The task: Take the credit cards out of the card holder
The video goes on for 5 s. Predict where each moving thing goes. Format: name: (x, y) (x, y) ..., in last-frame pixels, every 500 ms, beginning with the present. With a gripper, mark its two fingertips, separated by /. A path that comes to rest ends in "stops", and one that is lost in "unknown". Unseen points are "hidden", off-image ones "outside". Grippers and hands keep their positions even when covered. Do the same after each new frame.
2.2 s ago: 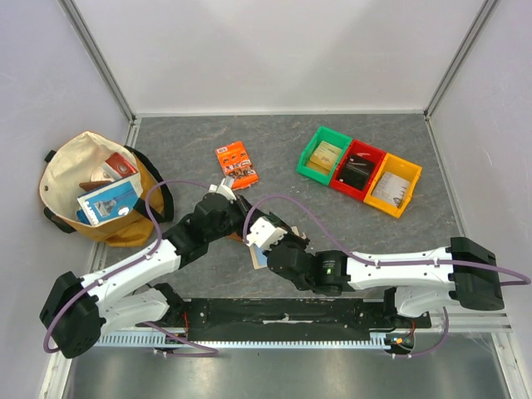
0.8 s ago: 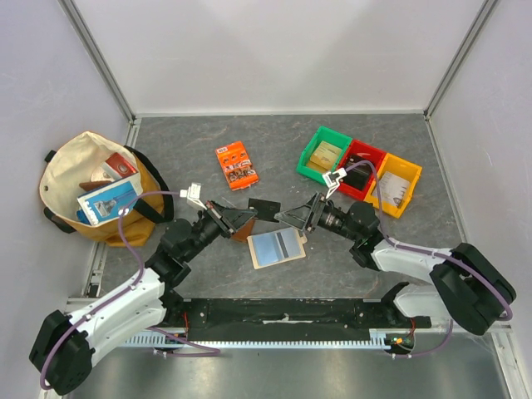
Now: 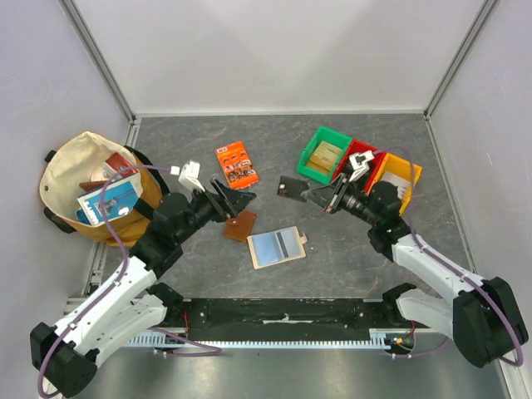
black credit card: (293, 189) (348, 176) (352, 175) stops
silver credit card: (287, 244) (287, 244) (287, 244) (287, 244) (287, 244) (287, 244) (287, 244) (286, 244) (284, 244) (276, 246) (269, 249)
robot's left gripper: (240, 197)/(254, 194) (210, 192)/(234, 189) (206, 197)/(230, 195) (208, 199)/(232, 198) (224, 208)/(245, 208) (253, 231)/(271, 232) (260, 247)/(271, 247) (261, 253)/(266, 253) (261, 253)/(265, 253) (258, 255)/(263, 254) (255, 253)/(259, 253)
robot's right gripper: (303, 192)/(303, 192) (359, 181)/(359, 181) (357, 178)/(357, 178) (354, 173)/(365, 181) (339, 174)/(356, 178) (289, 222)/(302, 220) (286, 237)/(298, 236) (286, 241)/(296, 239) (284, 239)/(291, 238) (270, 242)/(278, 239) (272, 243)/(280, 240)

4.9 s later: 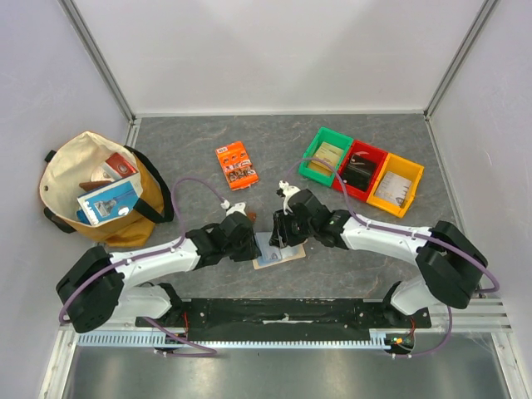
silver credit card: (269, 249) (269, 249) (269, 249) (271, 248) (275, 247) (285, 239) (294, 223) (293, 216) (291, 229) (288, 226) (283, 206)
robot's left gripper: (255, 253)/(260, 253) (253, 250)/(257, 250) (257, 251)/(260, 251) (260, 253)/(260, 253) (260, 252)/(260, 252) (256, 252)/(259, 251) (250, 211)/(273, 219) (270, 193)/(283, 221) (287, 214)/(289, 234) (287, 225)/(287, 225) (279, 201)/(279, 201)
robot's right gripper: (271, 243)/(279, 240) (276, 244)/(284, 241) (277, 242)/(282, 241) (279, 247)/(281, 247) (281, 246)/(281, 246) (294, 237)/(294, 237) (301, 222)/(301, 222) (301, 217)/(301, 217) (296, 227)/(296, 227) (296, 230)/(297, 224) (299, 214)/(307, 196)

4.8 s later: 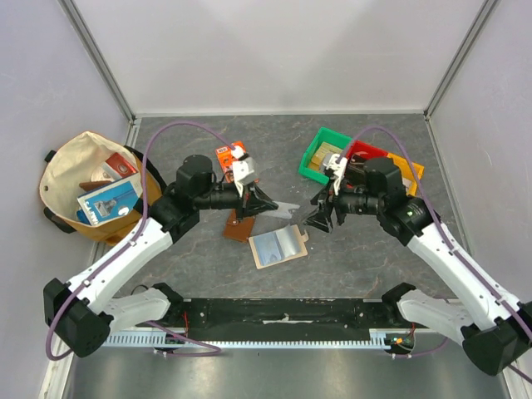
silver credit card: (281, 209) (285, 203) (294, 196) (356, 180) (389, 183) (391, 190) stops
robot's left gripper: (278, 206)/(278, 206) (282, 198)/(282, 198) (280, 190)/(283, 197) (239, 163)/(261, 171) (225, 161)/(250, 168) (224, 162)/(248, 169) (224, 162)/(248, 169) (226, 163)/(250, 170) (231, 177)/(253, 180) (215, 211)/(236, 213) (209, 214)/(231, 215)
robot's right gripper: (302, 221)/(309, 203) (292, 207)/(298, 195) (296, 200)/(296, 200) (344, 176)/(344, 176) (403, 185)/(403, 185) (390, 181)/(390, 181) (387, 186)/(391, 188) (398, 175)/(415, 182) (324, 199)/(341, 197) (271, 251)/(285, 240) (265, 259)/(277, 248)

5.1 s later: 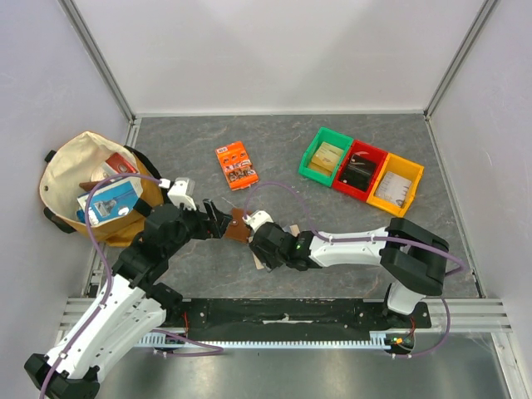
robot's left gripper: (209, 214)/(231, 216) (220, 222)/(240, 223) (236, 235)/(253, 233) (251, 246)/(267, 242) (258, 248)/(273, 243) (271, 245)/(282, 241) (290, 237)/(300, 233) (281, 222)/(293, 219) (255, 246)/(259, 245) (257, 255)/(258, 255) (260, 255)/(260, 255)
robot's right gripper: (265, 258)/(277, 247) (270, 251)/(272, 249) (274, 248)/(274, 248) (277, 252)/(277, 252) (276, 248)/(276, 248) (278, 246)/(283, 245) (303, 228)/(313, 227) (294, 239)/(303, 236) (277, 246)/(281, 245) (274, 250)/(277, 250) (272, 250)/(274, 250)

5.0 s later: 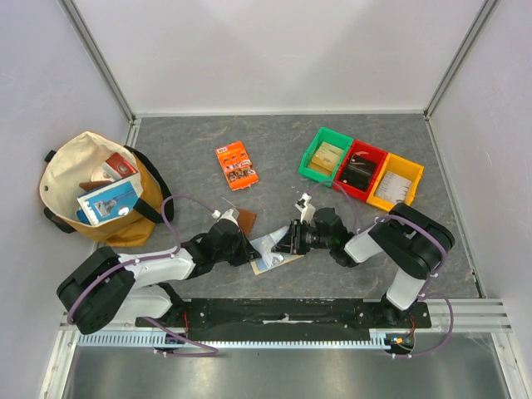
silver credit card: (269, 252) (269, 251) (270, 251) (272, 251) (273, 251) (274, 251) (281, 249) (283, 249) (293, 241) (308, 218) (302, 219)
robot's left gripper: (260, 255)/(260, 255) (260, 255)/(260, 255) (259, 256)/(259, 256) (260, 251)/(262, 250) (263, 252)/(263, 252) (264, 252)/(264, 252) (264, 252)/(264, 252) (264, 252)/(264, 252) (263, 252)/(263, 252) (257, 216)/(277, 221) (278, 193)/(288, 218)
robot's right gripper: (272, 250)/(275, 250) (273, 248)/(274, 248) (278, 248)/(278, 248) (279, 249)/(279, 249) (279, 249)/(279, 249) (280, 248)/(280, 248) (286, 244)/(288, 244) (283, 247)/(284, 247) (298, 239)/(298, 239) (311, 216)/(311, 216) (307, 217)/(307, 217)

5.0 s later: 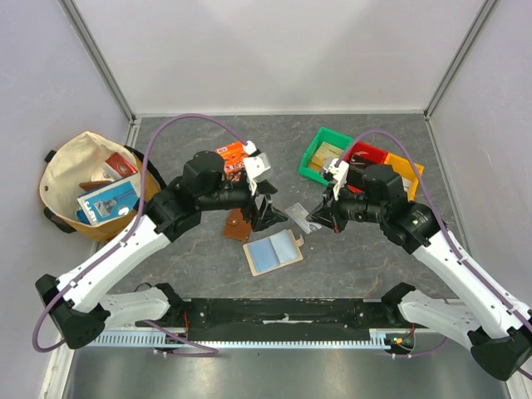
silver credit card: (303, 218) (295, 229) (281, 225) (276, 213) (279, 205) (338, 183) (391, 189) stops
robot's left gripper: (278, 192)/(288, 217) (291, 216)/(292, 231) (278, 220)/(278, 220) (269, 208)/(269, 208) (263, 196)/(267, 202) (181, 191)/(205, 191) (165, 206)/(193, 202) (158, 206)/(186, 201) (151, 207)/(179, 200) (134, 212)/(161, 205) (139, 213)/(165, 206)
robot's right gripper: (307, 217)/(307, 217) (298, 230)/(298, 230) (295, 234)/(300, 217) (285, 226)/(291, 210) (286, 210)/(286, 210) (367, 177)/(367, 177) (390, 182)/(390, 182) (392, 188)/(397, 191) (419, 158)/(445, 173) (435, 186)/(467, 201) (435, 198)/(466, 214)

